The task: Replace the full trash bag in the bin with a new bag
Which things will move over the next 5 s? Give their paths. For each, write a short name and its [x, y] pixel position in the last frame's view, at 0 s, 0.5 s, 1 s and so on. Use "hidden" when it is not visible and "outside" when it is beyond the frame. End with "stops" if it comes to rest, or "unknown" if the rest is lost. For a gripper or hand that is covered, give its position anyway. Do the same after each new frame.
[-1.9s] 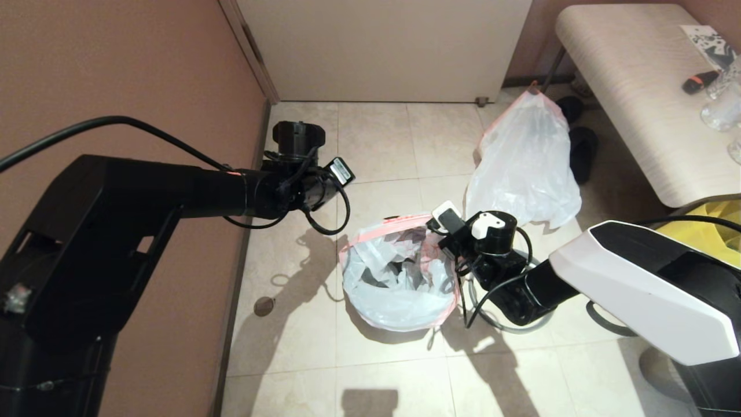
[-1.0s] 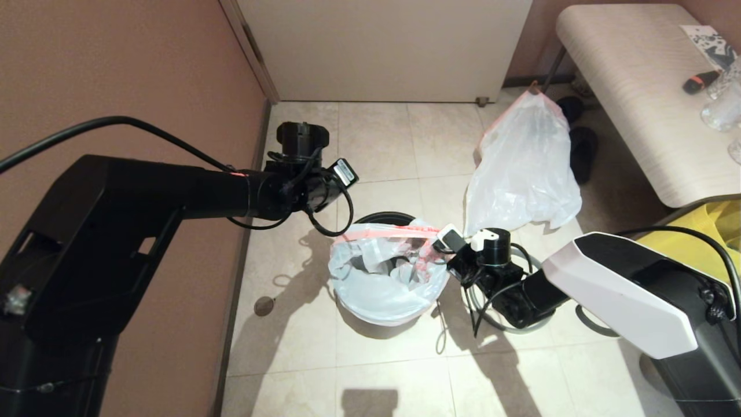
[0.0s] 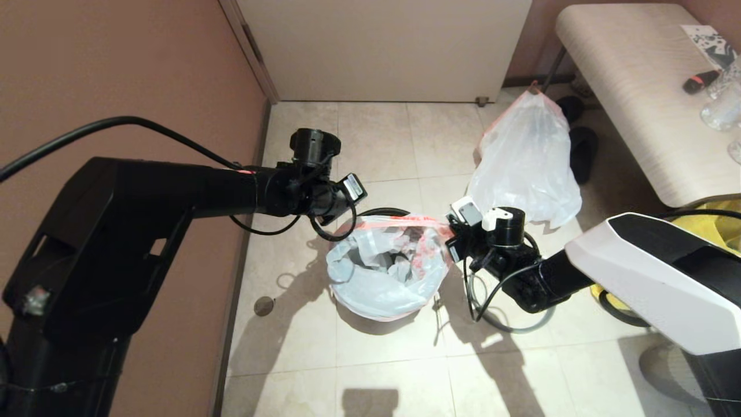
robot's left gripper: [350, 201] [362, 216] [372, 228] [377, 239] [374, 228] [378, 211] [375, 207] [372, 203] [365, 202] stops
robot's right gripper: [460, 227] [461, 215] [457, 213] [464, 199] [470, 191] [466, 197] [452, 221] [448, 234] [443, 240] [444, 234] [445, 230]

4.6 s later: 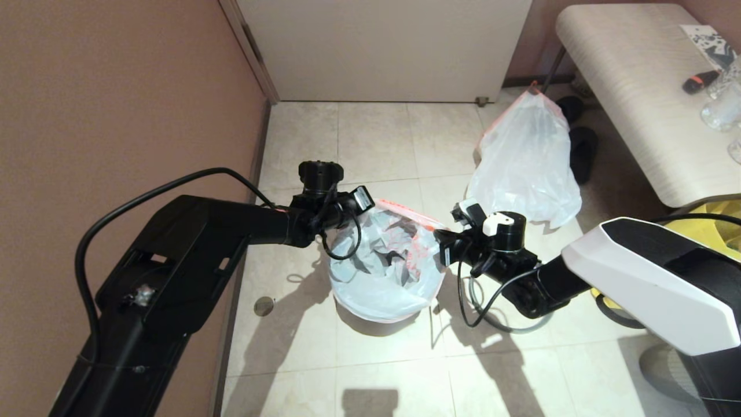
robot's left gripper: [363, 203] [363, 204] [362, 207] [359, 212] [355, 219] [356, 211] [365, 199] [374, 224] [375, 213] [372, 202] [368, 210]
robot's right gripper: [445, 232] [445, 231] [444, 238] [444, 250] [443, 263] [445, 252] [448, 237] [449, 227] [450, 224] [451, 223] [448, 230]

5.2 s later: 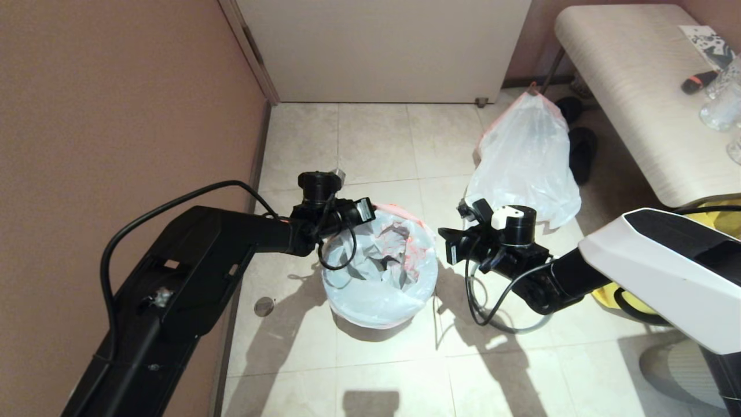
white trash bag with red drawstring: [380, 268] [382, 270] [385, 272] [390, 280] [398, 291] [401, 295] stops
round black trash bin: [380, 271] [382, 273] [385, 276] [390, 283] [397, 294] [400, 299] stops
robot's left gripper: [363, 213] [358, 210] [357, 218] [349, 232] [353, 250] [365, 238] [357, 226] [357, 230] [360, 240] stops
robot's right gripper: [448, 231] [448, 233] [446, 235] [446, 235] [445, 236] [440, 235] stops

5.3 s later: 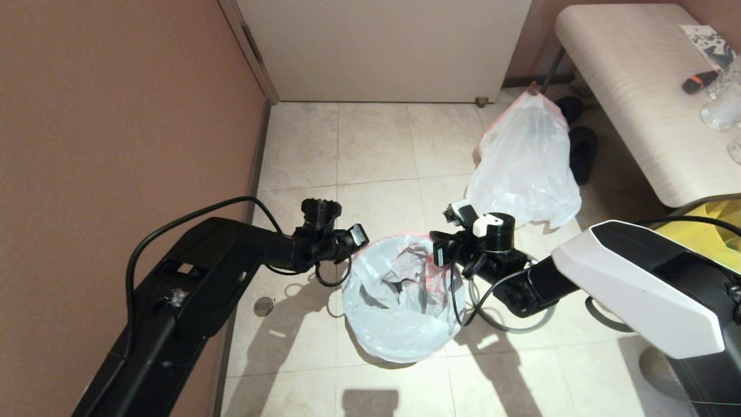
robot's left gripper: [361, 241] [360, 240] [358, 236] [357, 237] [357, 238] [353, 233] [346, 226] [299, 226] [179, 242] outside outside
robot's right gripper: [439, 234] [436, 238] [440, 229] [453, 214] [467, 202] [501, 218] [511, 227] [509, 221] [511, 214] [509, 212] [512, 207]

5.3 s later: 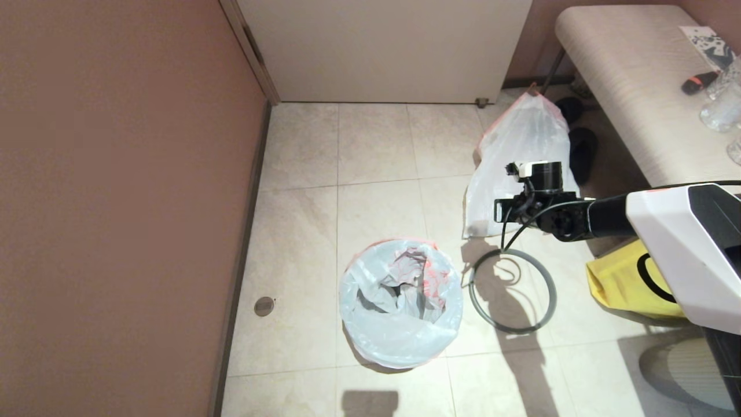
robot's right gripper: [512, 205] [513, 205] [514, 204] [514, 201] [514, 198] [515, 199] [506, 216] [511, 245] [541, 257] [558, 271] [570, 282]

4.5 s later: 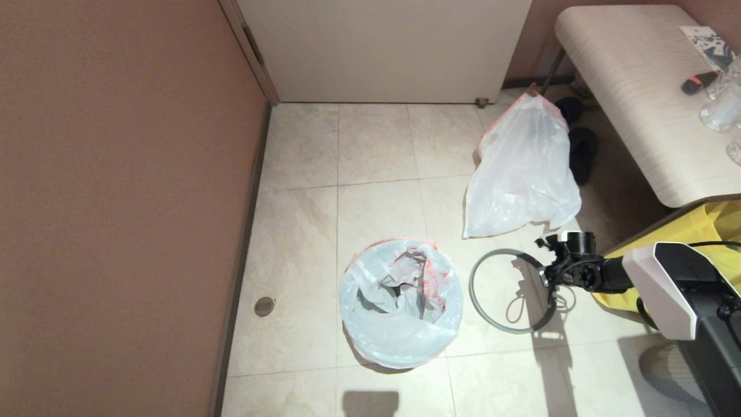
gray bin ring: [512, 291] [512, 291] [512, 291] [513, 291] [517, 310] [522, 323] [509, 285] [496, 250] [488, 231] [481, 212] [442, 259]
robot's right gripper: [557, 270] [570, 282] [567, 288] [568, 298] [568, 306] [567, 304] [559, 279] [568, 229] [580, 184] [554, 194] [504, 238]

